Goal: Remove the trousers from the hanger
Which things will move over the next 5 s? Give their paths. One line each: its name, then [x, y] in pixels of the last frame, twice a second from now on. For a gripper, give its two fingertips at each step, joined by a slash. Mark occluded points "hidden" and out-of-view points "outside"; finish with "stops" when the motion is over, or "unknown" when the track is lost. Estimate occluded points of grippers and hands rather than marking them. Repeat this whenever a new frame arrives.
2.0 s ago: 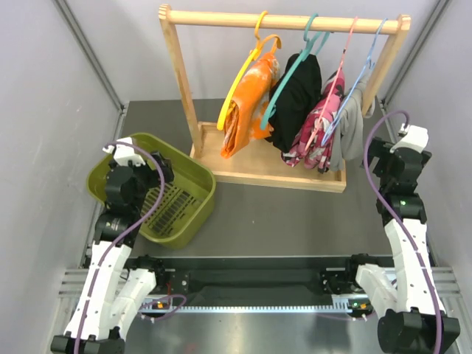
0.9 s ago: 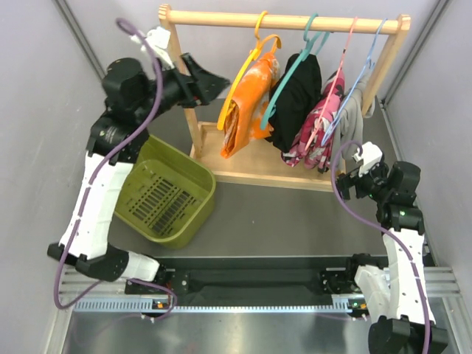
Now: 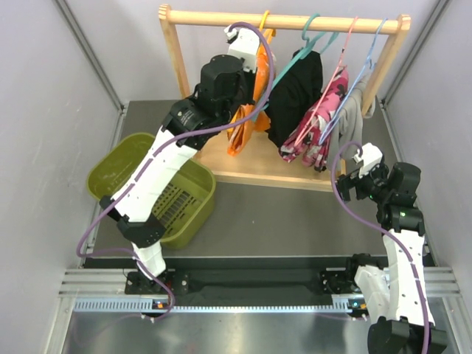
yellow hanger: [255, 69] [250, 69] [239, 68] [221, 78] [205, 103] [204, 132] [204, 144] [198, 144] [199, 144] [198, 144] [192, 144]
orange tie-dye trousers: [250, 102] [249, 103] [245, 102] [235, 109] [225, 136] [226, 161] [222, 170] [218, 170] [219, 170] [218, 166] [215, 164]
black trousers: [294, 97] [294, 100] [294, 102] [290, 105] [286, 105] [283, 105] stops
robot's left gripper: [247, 77]/[250, 78] [245, 75]/[248, 76] [238, 71]/[241, 72] [214, 89]/[217, 90] [193, 120]/[196, 120] [197, 145]/[199, 145] [197, 156]/[199, 156] [197, 153]/[199, 153] [198, 154]/[200, 153] [201, 155]/[202, 155] [191, 156]/[193, 155]
robot's right gripper: [335, 182]/[359, 168] [334, 185]/[357, 171] [331, 189]/[352, 173] [326, 197]/[344, 176] [317, 212]/[324, 183] [298, 224]/[294, 190] [225, 209]/[230, 175] [199, 191]/[216, 160] [199, 182]/[213, 160] [198, 175]/[211, 155] [199, 168]/[199, 167]

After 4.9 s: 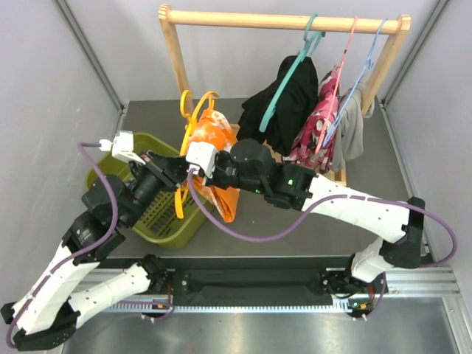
yellow hanger: [192, 145] [188, 139] [179, 133] [177, 135] [171, 149] [103, 133] [84, 129] [74, 133] [86, 139] [120, 152] [159, 146]
orange tie-dye trousers: [215, 164] [214, 168] [209, 142] [224, 128] [260, 136] [225, 151] [184, 167] [172, 180] [153, 196] stops
robot's left gripper: [194, 155]/[195, 155] [188, 153]/[190, 152] [185, 149]/[187, 148] [181, 154]/[183, 154] [171, 162]/[173, 162] [123, 150]/[125, 149] [103, 147]/[105, 147] [89, 153]/[91, 152] [101, 158]/[103, 158] [130, 172]/[131, 172] [169, 169]/[171, 169]
robot's right gripper: [199, 168]/[199, 167] [206, 150]/[206, 150] [210, 127]/[210, 126] [227, 98]/[227, 97] [246, 71]/[246, 71] [207, 102]/[207, 102] [169, 126]/[169, 126] [150, 147]/[152, 140] [146, 159]/[151, 123] [196, 155]/[195, 109] [235, 136]/[239, 90]

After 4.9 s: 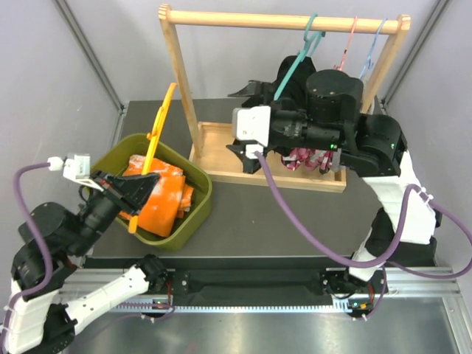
yellow hanger: [151, 153] [185, 124] [203, 89] [199, 67] [196, 67] [194, 67] [200, 70] [204, 70] stops
robot's left gripper: [159, 172]/[160, 173] [200, 142]/[202, 142] [217, 99]/[218, 98] [202, 68]/[203, 67] [202, 73]/[202, 72] [189, 84]/[201, 72] [158, 102]/[182, 99] [164, 91]/[189, 96] [226, 86]/[253, 97] [264, 81]/[294, 93] [280, 85]/[283, 87]
robot's right gripper: [226, 144]/[228, 98] [296, 109]/[318, 61] [337, 127]/[367, 81] [354, 159]/[385, 116] [354, 176]/[383, 137] [350, 174]/[383, 148] [342, 180]/[372, 167] [330, 189]/[356, 179] [334, 187]/[359, 176] stops

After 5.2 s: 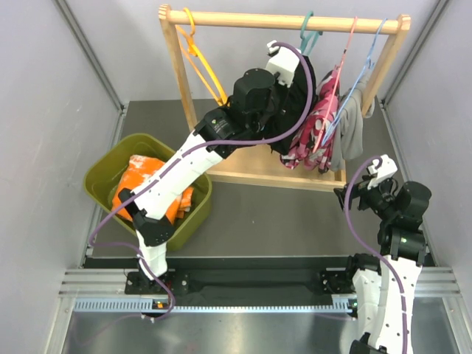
yellow hanger: [205, 70] [205, 70] [203, 70] [196, 69] [189, 66] [190, 62] [190, 63] [190, 65] [191, 67] [193, 68] [195, 69]
teal hanger: [294, 69] [283, 60] [263, 73] [249, 92] [243, 107] [234, 113] [232, 113] [226, 113] [223, 111] [229, 118] [231, 124]
black trousers: [282, 107] [280, 100] [265, 118] [255, 134] [251, 148] [243, 152] [238, 155] [231, 148] [239, 141] [267, 118] [293, 124]
robot's left gripper: [280, 84]/[283, 86] [270, 77]/[273, 79] [249, 92]/[252, 93] [229, 115]/[232, 116] [232, 128]/[235, 128] [224, 133]/[227, 134] [222, 135]/[225, 136] [218, 137]/[220, 138] [212, 138]/[215, 138] [218, 143]/[221, 143] [220, 149]/[222, 150]
robot's right gripper: [336, 187]/[362, 176] [335, 187]/[361, 176] [325, 200]/[346, 180] [326, 204]/[337, 173] [298, 218]/[296, 184] [253, 184]/[257, 148] [233, 154]/[252, 125] [236, 140]/[238, 137] [245, 124]/[245, 124] [283, 106]/[283, 106] [325, 103]/[325, 103]

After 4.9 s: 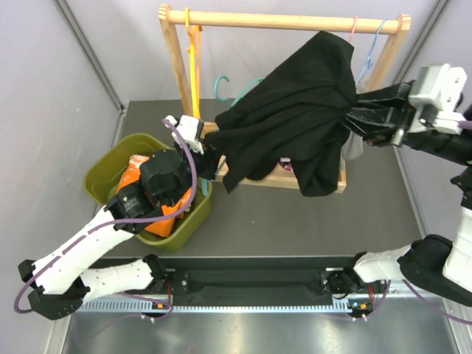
teal hanger: [230, 124] [234, 122] [213, 69] [153, 52] [116, 50] [134, 62] [188, 83] [212, 103] [233, 83] [224, 58] [222, 65]
black trousers: [294, 118] [292, 172] [227, 212] [178, 175] [163, 177] [157, 196] stops
robot's left gripper: [220, 148]/[222, 148] [220, 144]/[222, 146] [195, 108]/[198, 110] [156, 95]/[160, 96] [121, 102]/[124, 103] [131, 109]/[134, 110] [177, 120]/[180, 121] [199, 130]/[202, 131] [224, 104]/[227, 105] [219, 76]/[222, 76] [213, 87]/[225, 85]
robot's right gripper: [320, 101]/[320, 101] [299, 137]/[299, 137] [224, 192]/[224, 192] [171, 140]/[171, 140] [155, 145]/[158, 140] [168, 187]/[167, 152] [239, 205]/[223, 170] [285, 176]/[283, 134] [328, 175]/[345, 134] [352, 196]/[383, 162] [348, 196]/[379, 165]

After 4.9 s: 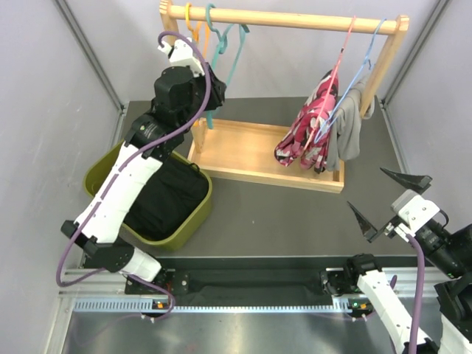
teal hanger: [223, 65] [215, 63] [210, 63] [211, 62] [212, 63] [209, 63] [215, 64] [212, 64] [217, 64] [214, 64] [210, 63]
pink hanger: [330, 88] [330, 88] [330, 88] [330, 88] [329, 88] [325, 84] [321, 79] [306, 69] [275, 78] [245, 104] [233, 119]
pink camouflage trousers: [311, 124] [311, 124] [311, 124] [311, 124] [311, 123] [313, 119] [311, 113] [305, 97] [284, 111] [259, 136] [250, 149]
robot's left gripper: [215, 86]/[224, 84] [195, 88]/[220, 87] [248, 96]/[266, 103] [305, 93]/[324, 100] [320, 89]/[336, 95] [316, 89]/[316, 89] [311, 82]/[311, 82] [301, 68]/[301, 68] [265, 83]/[266, 83] [233, 114]/[233, 114] [234, 130]/[234, 130]
robot's right gripper: [348, 196]/[379, 166] [347, 177]/[381, 155] [336, 171]/[360, 162] [336, 182]/[360, 172] [337, 182]/[362, 172] [338, 181]/[363, 171] [339, 181]/[364, 171] [338, 182]/[362, 171] [323, 198]/[343, 176] [315, 205]/[326, 176] [262, 210]/[265, 177]

